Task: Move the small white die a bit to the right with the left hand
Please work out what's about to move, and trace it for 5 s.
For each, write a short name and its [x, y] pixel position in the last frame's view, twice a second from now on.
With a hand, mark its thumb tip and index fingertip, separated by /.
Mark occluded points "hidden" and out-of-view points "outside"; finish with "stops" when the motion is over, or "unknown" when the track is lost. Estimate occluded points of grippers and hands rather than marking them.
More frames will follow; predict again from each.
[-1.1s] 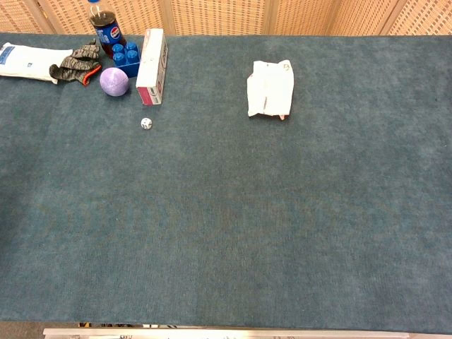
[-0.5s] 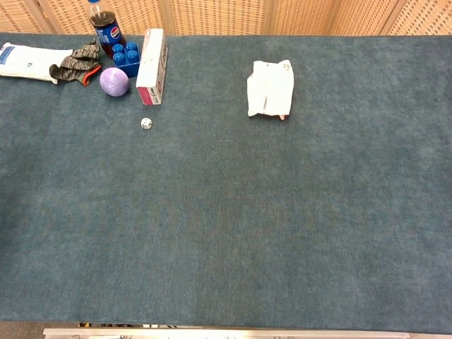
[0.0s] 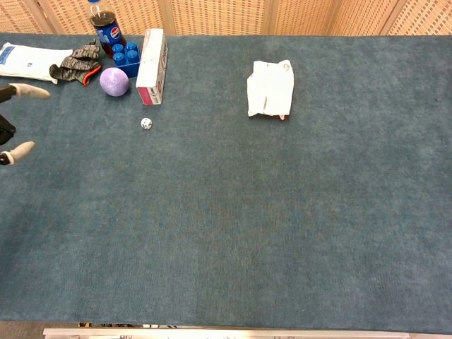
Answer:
small white die: [146, 124] [146, 124] [146, 124] [146, 124] [146, 124] [146, 124] [146, 124] [146, 131] [147, 140] [148, 143] [152, 146]
left robot hand: [33, 143]/[49, 95] [87, 128]/[117, 102] [121, 120]/[147, 103] [135, 122]/[157, 108] [137, 125]/[157, 115] [135, 125]/[155, 117] [133, 123]/[152, 115] [128, 131]/[148, 125] [126, 137]/[147, 132] [125, 136]/[146, 130] [128, 147]/[149, 142]

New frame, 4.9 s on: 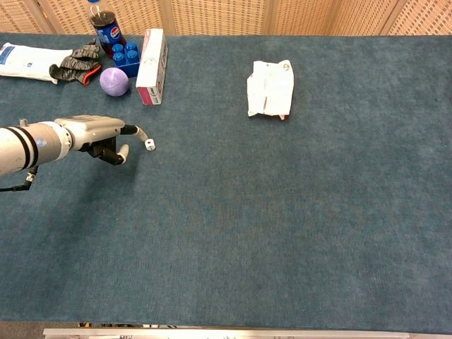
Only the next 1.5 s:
small white die: [150, 145] [159, 153] stops
left robot hand: [126, 145]/[146, 140] [136, 155]/[160, 149] [108, 129]/[129, 99] [5, 119]/[18, 79]

